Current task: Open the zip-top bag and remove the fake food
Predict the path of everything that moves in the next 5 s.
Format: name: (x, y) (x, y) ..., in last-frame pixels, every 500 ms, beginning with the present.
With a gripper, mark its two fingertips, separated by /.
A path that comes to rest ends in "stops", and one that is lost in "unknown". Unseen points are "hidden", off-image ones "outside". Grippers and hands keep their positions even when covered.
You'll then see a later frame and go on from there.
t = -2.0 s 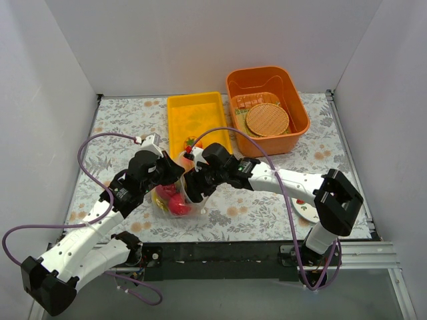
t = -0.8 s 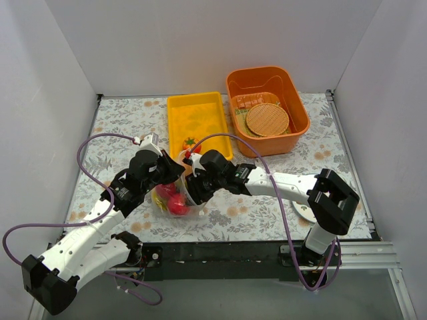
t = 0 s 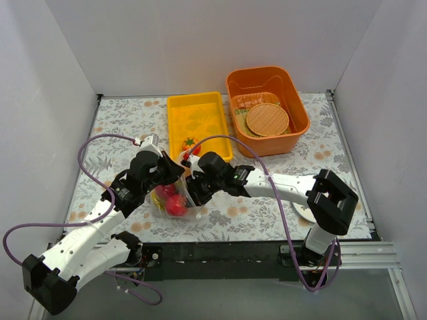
clear zip-top bag: (177, 189) (177, 189) (178, 190) (178, 190) (179, 190) (180, 189) (181, 188) (179, 188) (178, 189) (175, 186) (164, 180)
fake peach: (187, 167) (186, 167) (186, 168) (185, 168) (185, 168) (183, 169) (181, 172) (179, 176) (181, 175) (183, 152) (201, 142)
bright red fake pomegranate: (176, 205) (176, 206) (178, 204) (179, 203) (182, 202) (186, 200) (188, 200) (187, 201) (187, 199) (183, 196) (173, 190)
green-yellow fake mango: hidden (186, 186) (184, 184) (182, 183) (181, 182) (183, 181) (185, 181) (186, 183) hidden (178, 180) (166, 178)
dark red fake apple: (165, 190) (165, 191) (164, 191) (164, 191) (165, 192) (167, 193) (168, 193) (169, 193) (169, 192) (164, 191) (154, 187)
yellow fake bananas: (161, 193) (161, 194) (161, 194) (161, 195) (162, 195) (164, 195) (165, 195) (164, 194) (163, 191) (162, 186) (152, 185)
robot's left gripper: (183, 169)/(184, 168) (177, 172)/(178, 171) (175, 171)/(177, 171) (178, 166)/(179, 165) (178, 165)/(180, 165) (177, 163)/(178, 163) (174, 168)/(175, 168) (167, 173)/(169, 173) (164, 173)/(166, 172) (158, 172)/(159, 171) (142, 166)/(144, 165)
robot's right gripper: (186, 206)/(186, 206) (190, 199)/(190, 199) (184, 185)/(188, 183) (180, 173)/(194, 169) (172, 170)/(189, 166) (168, 165)/(181, 164) (173, 171)/(185, 168) (175, 175)/(188, 171) (173, 176)/(185, 169) (172, 159)/(185, 152) (197, 136)/(211, 132)

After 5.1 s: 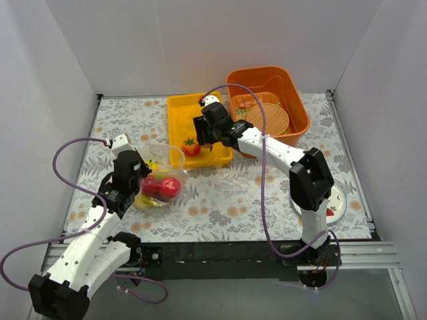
clear zip-top bag: (161, 179) (165, 177) (167, 177) (171, 180) (170, 182) (170, 185) stops
fake peach: (207, 141) (212, 148) (214, 151) hidden hidden (218, 151) (218, 151) (218, 151) (218, 151) (218, 151) hidden
bright red fake pomegranate: (169, 187) (169, 191) (169, 194) (173, 192) (171, 195) (172, 198) (174, 199) (176, 200) (177, 201) (180, 196) (187, 175)
green-yellow fake mango: (161, 177) (164, 177) (171, 177) (176, 174) (173, 176) hidden hidden hidden hidden hidden (177, 177)
yellow fake bananas: (148, 185) (150, 183) (152, 183) (155, 180) stops
robot's left gripper: (141, 161)/(143, 160) (158, 153)/(160, 153) (165, 157)/(167, 157) (165, 152)/(166, 152) (154, 157)/(163, 154) (155, 185)/(157, 183) (160, 196)/(161, 195) (161, 197)/(161, 196) (161, 198)/(161, 197) (156, 199)/(157, 198) (153, 196)/(154, 195)
robot's right gripper: (200, 138)/(213, 134) (203, 146)/(219, 140) (202, 140)/(214, 136) (175, 163)/(181, 160) (172, 185)/(180, 180) (171, 194)/(181, 187) (168, 197)/(179, 189) (169, 203)/(181, 193) (167, 208)/(180, 197) (172, 201)/(184, 192) (179, 186)/(191, 176)

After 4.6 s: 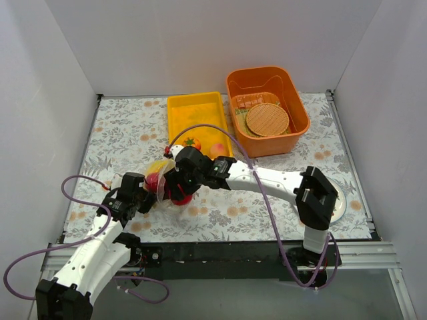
bright red fake pomegranate: (181, 195) (190, 168) (200, 146) (206, 133) (203, 136) (204, 138) stops
robot's left gripper: (155, 199)/(156, 198) (151, 194)/(152, 192) (146, 187)/(148, 185) (144, 179)/(151, 171) (147, 174)/(152, 169) stops
robot's right gripper: (173, 197)/(184, 187) (181, 170)/(194, 161) (195, 134)/(208, 128) (198, 130)/(215, 124) (207, 141)/(213, 140) (177, 178)/(183, 172) (169, 186)/(180, 171) (174, 183)/(181, 174) (172, 177)/(180, 166) (182, 165)/(191, 154) (190, 131)/(199, 125)

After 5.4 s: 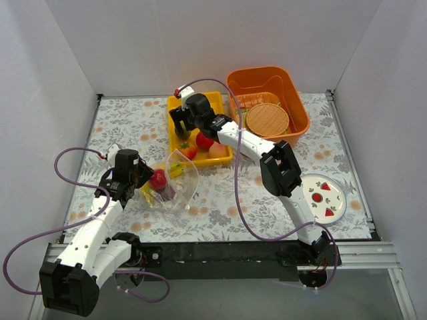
green-yellow fake mango: (182, 131) (190, 111) (189, 107) (183, 110) stops
dark red fake apple: (157, 179) (157, 180) (160, 179) (166, 177) (171, 176) (175, 175) (183, 168) (188, 136) (189, 128) (187, 130) (182, 124)
robot's left gripper: (146, 175)/(151, 169) (146, 175)/(151, 170) (145, 178)/(149, 174) (149, 185)/(152, 180) (150, 185)/(153, 181) (151, 185)/(153, 182) (149, 188)/(151, 185) (147, 185)/(149, 183) (147, 177)/(153, 171) (140, 177)/(152, 164) (143, 182)/(144, 179)
robot's right gripper: (177, 125)/(192, 116) (196, 135)/(204, 131) (180, 179)/(186, 177) (167, 181)/(179, 180) (159, 178)/(174, 174) (161, 181)/(173, 178) (169, 171)/(184, 165) (183, 138)/(198, 131) (184, 129)/(197, 123) (184, 124)/(198, 119) (178, 165)/(181, 163)

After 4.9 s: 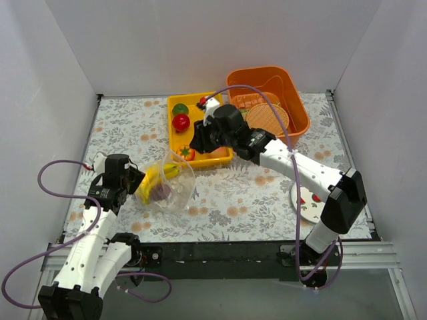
clear zip-top bag: (167, 183) (166, 186) (165, 188) (164, 188) (162, 189) (163, 189) (164, 189) (165, 190) stops
dark red fake apple: (181, 123) (185, 127) (188, 129) (187, 129) stops
purple fake onion: (159, 192) (159, 192) (158, 191) (157, 191) (156, 190) (158, 191) (161, 191) (163, 194) (165, 197) stops
robot's left gripper: (138, 180)/(142, 173) (147, 188)/(148, 187) (148, 191)/(148, 189) (147, 191)/(148, 190) (144, 193)/(145, 192) stops
robot's right gripper: (190, 146)/(195, 143) (174, 185)/(177, 183) (158, 194)/(167, 183) (154, 195)/(165, 181) (154, 194)/(162, 184) (156, 193)/(165, 182) (161, 193)/(171, 182) (162, 197)/(170, 186) (164, 205)/(174, 192) (161, 207)/(174, 194) (163, 204)/(172, 196)

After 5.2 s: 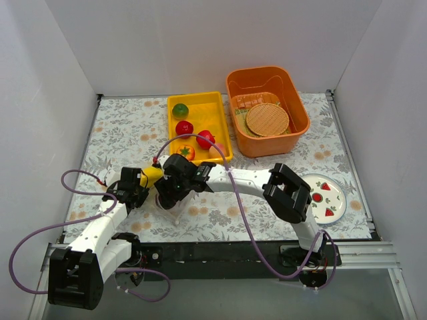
clear zip-top bag: (165, 193) (165, 192) (166, 190) (166, 189) (166, 189) (165, 189) (163, 189) (162, 186) (161, 185) (160, 186) (161, 183)
purple fake onion: (165, 199) (170, 190) (184, 157) (203, 120) (208, 121) stops
robot's left gripper: (143, 196)/(144, 195) (143, 196)/(144, 195) (142, 191)/(143, 189) (141, 176)/(146, 169) (139, 174)/(148, 164) (129, 180)/(135, 170) (134, 178)/(141, 169) (138, 173)/(144, 167) (143, 171)/(145, 170) (140, 175)/(141, 174) (136, 178)/(137, 177)
robot's right gripper: (164, 205)/(174, 196) (168, 198)/(178, 188) (184, 160)/(196, 152) (200, 124)/(214, 119) (200, 126)/(213, 121) (178, 181)/(184, 177) (171, 183)/(179, 173) (167, 182)/(174, 172) (158, 178)/(166, 166) (164, 179)/(168, 174) (171, 176)/(175, 171)

